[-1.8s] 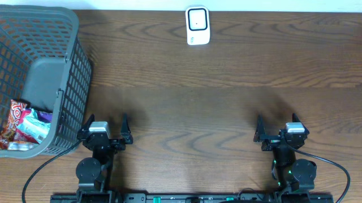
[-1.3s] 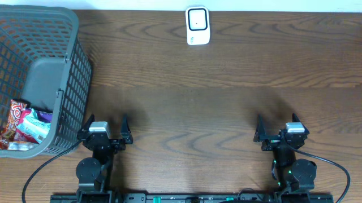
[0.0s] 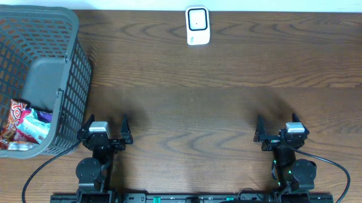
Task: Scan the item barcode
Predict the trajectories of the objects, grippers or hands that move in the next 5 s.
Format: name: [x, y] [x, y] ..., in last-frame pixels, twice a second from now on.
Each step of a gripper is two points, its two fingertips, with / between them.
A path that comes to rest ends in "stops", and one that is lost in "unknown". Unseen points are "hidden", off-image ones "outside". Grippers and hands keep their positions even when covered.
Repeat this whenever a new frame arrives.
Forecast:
robot's left gripper: [95, 116]/[125, 115] [95, 116]/[125, 115] [103, 104]/[134, 114] [79, 101]/[120, 113] [113, 22]/[145, 40] [25, 11]/[61, 0] [5, 69]/[24, 40] [17, 112]/[32, 87] [23, 128]/[36, 107] [33, 138]/[45, 119] [39, 127]/[40, 126]

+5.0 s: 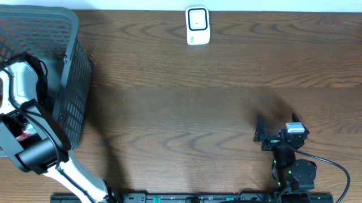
teal snack packet: [35, 127] [66, 101] [120, 72] [174, 42] [193, 66] [211, 90] stops
pink and purple pouch: [34, 127] [34, 127] [34, 127] [34, 127] [34, 127] [34, 127] [34, 127] [34, 127] [35, 126] [38, 116] [39, 91]
robot's left gripper: [39, 127]/[40, 126] [19, 100]/[20, 98] [71, 8]/[73, 7] [175, 45]/[177, 45] [196, 83]/[205, 83] [187, 67]/[206, 66] [38, 38]/[70, 18] [15, 100]/[31, 72] [39, 121]/[53, 99] [49, 119]/[49, 118] [32, 76]/[32, 75]

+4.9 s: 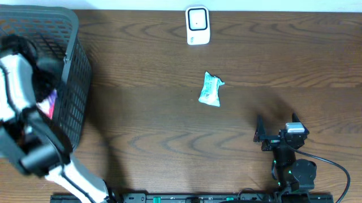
pink and purple pouch: [41, 103] [32, 43] [104, 37] [169, 62] [183, 87] stops
small orange packet: hidden [41, 142] [41, 142] [41, 142] [41, 142] [41, 142] [41, 142] hidden hidden hidden [37, 100]
robot's left gripper: [42, 93]/[43, 91] [19, 37]/[20, 35] [124, 23]/[125, 23] [180, 66]/[181, 66] [179, 79]/[202, 82] [83, 27]/[115, 18] [4, 94]/[22, 65] [22, 126]/[32, 102] [41, 142]/[49, 121] [48, 144]/[51, 133] [48, 130]/[49, 129]

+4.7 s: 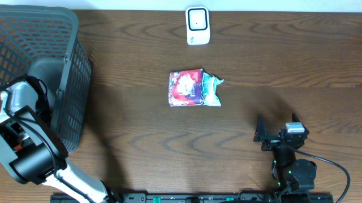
small orange packet: hidden [37, 100] [104, 65] [171, 49] [226, 72] [233, 84] [236, 87] stops
robot's left gripper: [48, 143]/[49, 141] [32, 92]/[32, 90] [78, 36]/[80, 35] [179, 55]/[181, 55] [225, 73]/[226, 73] [223, 80]/[235, 79] [201, 46]/[220, 47] [48, 43]/[74, 33] [4, 77]/[37, 63] [4, 92]/[36, 82] [10, 109]/[40, 102]

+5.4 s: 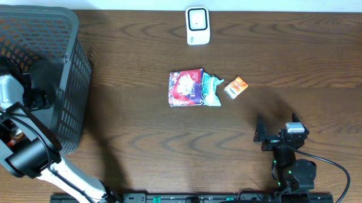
red-brown candy bar: [19, 124] [19, 124] [19, 124] [19, 124] [19, 124] [19, 124] [19, 124] [23, 97] [29, 51] [42, 14] [140, 44]
robot's left gripper: [15, 113]/[43, 107] [13, 117]/[39, 112] [13, 120]/[33, 117] [15, 121]/[33, 117] [12, 116]/[33, 112] [21, 118]/[41, 115] [14, 124]/[31, 121] [25, 123]/[26, 123] [29, 52]/[30, 52] [48, 14]/[49, 15] [150, 41]/[151, 41]

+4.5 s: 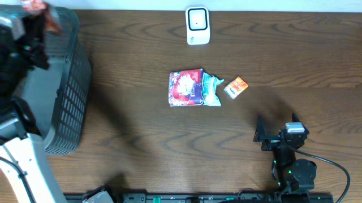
red-brown candy bar: [42, 14] [140, 44] [162, 56] [167, 64] [169, 69] stops
robot's left gripper: [48, 14]/[49, 15] [150, 41]/[151, 41] [151, 71]/[154, 71] [140, 64]/[165, 64] [86, 45]/[118, 38] [80, 58]/[109, 46] [84, 59]/[113, 48] [88, 59]/[116, 48] stops
robot's right gripper: [259, 115]/[290, 114] [259, 115]/[290, 114] [259, 115]/[290, 114] [259, 115]/[290, 114] [259, 115]/[290, 114] [259, 115]/[290, 114] [268, 108]/[304, 105] [264, 102]/[303, 90] [228, 78]/[249, 56] [240, 72]/[263, 81] [241, 70]/[256, 79]

